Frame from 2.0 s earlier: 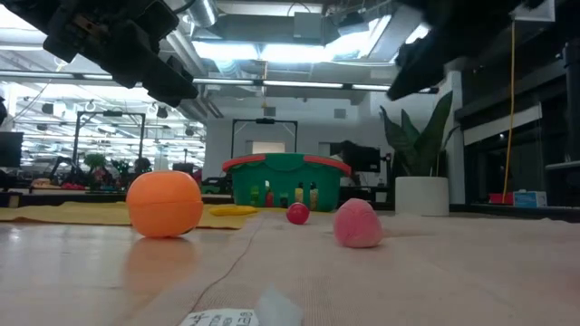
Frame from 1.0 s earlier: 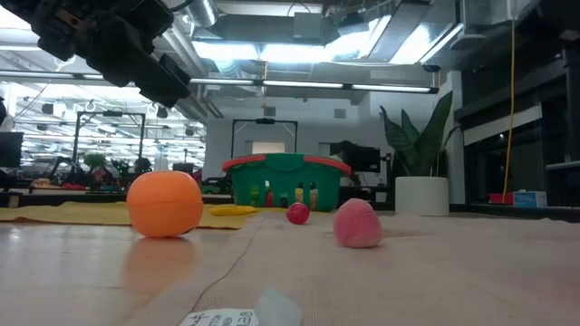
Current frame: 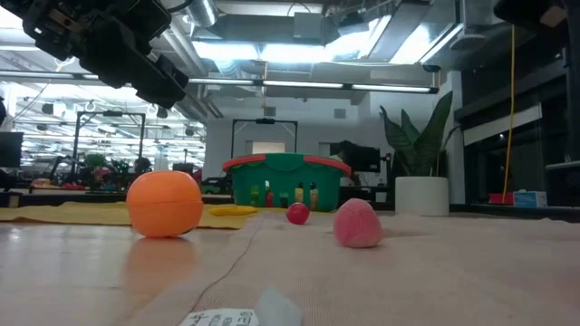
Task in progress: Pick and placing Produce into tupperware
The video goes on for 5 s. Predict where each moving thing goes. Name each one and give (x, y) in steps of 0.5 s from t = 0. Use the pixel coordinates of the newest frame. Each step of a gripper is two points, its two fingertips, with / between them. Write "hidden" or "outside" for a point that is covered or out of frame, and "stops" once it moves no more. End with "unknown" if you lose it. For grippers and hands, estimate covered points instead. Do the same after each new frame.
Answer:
red toy tomato: hidden hidden hidden hidden hidden hidden hidden hidden hidden (518, 92) (453, 97)
robot's left gripper: (181, 96)/(162, 85) (180, 95)/(164, 85) (182, 98)/(167, 89) (180, 102)/(163, 92) (179, 101)/(164, 93) (178, 101)/(166, 93) (182, 103)/(173, 98) stops
robot's right gripper: outside outside outside outside outside outside outside outside outside outside/(511, 145) (328, 30)/(352, 73)

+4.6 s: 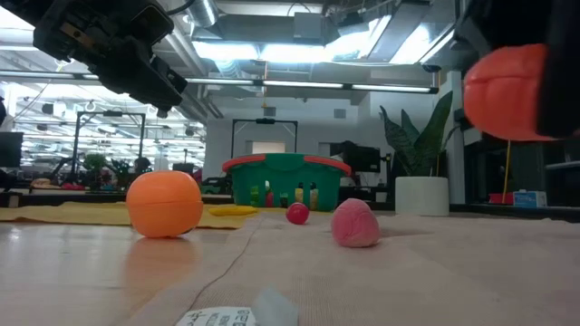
red toy tomato: (518, 92) (436, 98) (355, 103) (307, 114) (268, 112) (261, 111) (269, 124) (288, 135) (299, 135) (300, 130) (297, 135)
robot's left gripper: (178, 101)/(177, 101) (174, 99)/(171, 97) (173, 90)/(164, 87) (176, 91)/(166, 88) (175, 90)/(166, 87) (174, 92)/(165, 89) (174, 94)/(165, 90) (174, 91)/(165, 87) stops
robot's right gripper: (551, 135)/(498, 143) (293, 12)/(329, 61) (292, 68)/(331, 86) (284, 129)/(317, 131) (245, 115)/(274, 119) (245, 116)/(267, 118) (252, 135)/(271, 135) (275, 135)/(285, 137) (297, 145)/(301, 145) (300, 136)/(304, 137) (286, 145)/(291, 147)

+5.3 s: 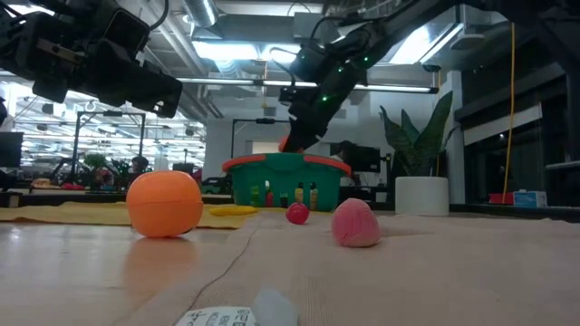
red toy tomato: (291, 147) hidden (292, 188) stops
robot's left gripper: (175, 88)/(166, 84) (175, 89)/(166, 85) (174, 90)/(165, 86) (174, 90)/(165, 86) (181, 95)/(173, 92) (181, 96)/(173, 92) (190, 102)/(183, 99) (221, 123)/(219, 121) (246, 168)/(245, 168) (242, 177)/(241, 176) (230, 187)/(228, 184)
robot's right gripper: (283, 156)/(288, 158) (278, 170)/(283, 171) (279, 172)/(288, 171) (281, 165)/(289, 163) (286, 97)/(294, 104) (300, 87)/(307, 96) (336, 81)/(330, 101) (348, 93)/(342, 109) (352, 113)/(347, 129) stops

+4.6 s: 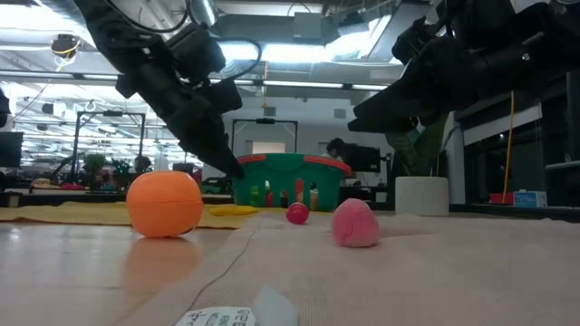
yellow toy banana: (233, 210) (233, 210) (233, 210) (233, 210) (233, 210) (234, 209) (239, 179) (245, 143) (248, 113) (250, 98) (252, 99)
robot's left gripper: (242, 177)/(240, 175) (230, 187)/(227, 185) (226, 209)/(224, 209) (221, 212)/(219, 213) (220, 213)/(219, 213) (220, 212)/(220, 212) (226, 179)/(226, 179) (235, 158)/(235, 158) (235, 102)/(235, 102) (244, 109)/(244, 109) (247, 109)/(247, 109)
robot's right gripper: (354, 113)/(347, 128) (354, 113)/(347, 128) (354, 113)/(347, 128) (354, 113)/(347, 128) (354, 113)/(347, 128) (354, 113)/(347, 128) (354, 115)/(348, 129) (354, 114)/(348, 129) (339, 90)/(335, 109) (315, 112)/(316, 125) (301, 108)/(312, 126)

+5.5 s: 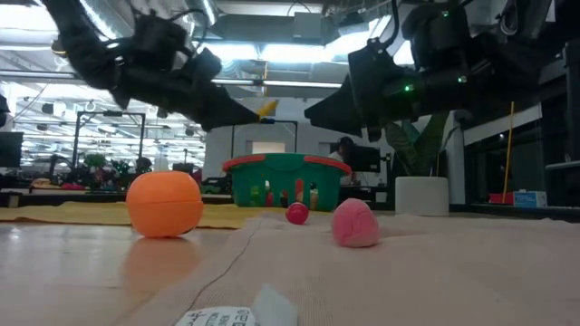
yellow toy banana: (264, 112) (269, 116) (265, 126) (276, 137) hidden hidden hidden hidden hidden hidden hidden
robot's left gripper: (257, 120)/(257, 119) (261, 124)/(261, 124) (257, 132)/(257, 132) (268, 139)/(268, 139) (267, 152)/(267, 152) (266, 172)/(266, 172) (269, 168)/(269, 166) (258, 124)/(257, 120) (216, 99)/(210, 91) (181, 134)/(175, 129) (179, 123)/(173, 119)
robot's right gripper: (304, 115)/(310, 122) (306, 118)/(309, 122) (306, 118)/(309, 122) (306, 120)/(309, 123) (308, 128)/(311, 131) (309, 134)/(312, 137) stops

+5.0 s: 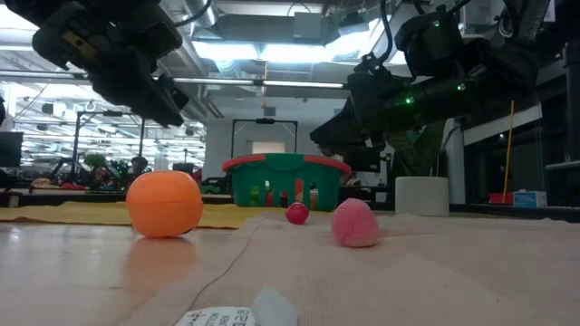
robot's left gripper: (179, 123)/(173, 119) (188, 121)/(185, 120) (190, 121)/(190, 121) (192, 121)/(189, 119) (192, 121)/(188, 119) (191, 120)/(190, 120) (192, 121)/(189, 119) (189, 130)/(183, 127) stops
robot's right gripper: (310, 138)/(313, 140) (307, 134)/(309, 137) (301, 108)/(301, 112) (301, 108)/(300, 121) (314, 95)/(304, 119) (316, 98)/(305, 121) (316, 132)/(305, 147) (307, 133)/(304, 140) (303, 185)/(306, 188) (301, 190)/(304, 192) (299, 192)/(303, 193)

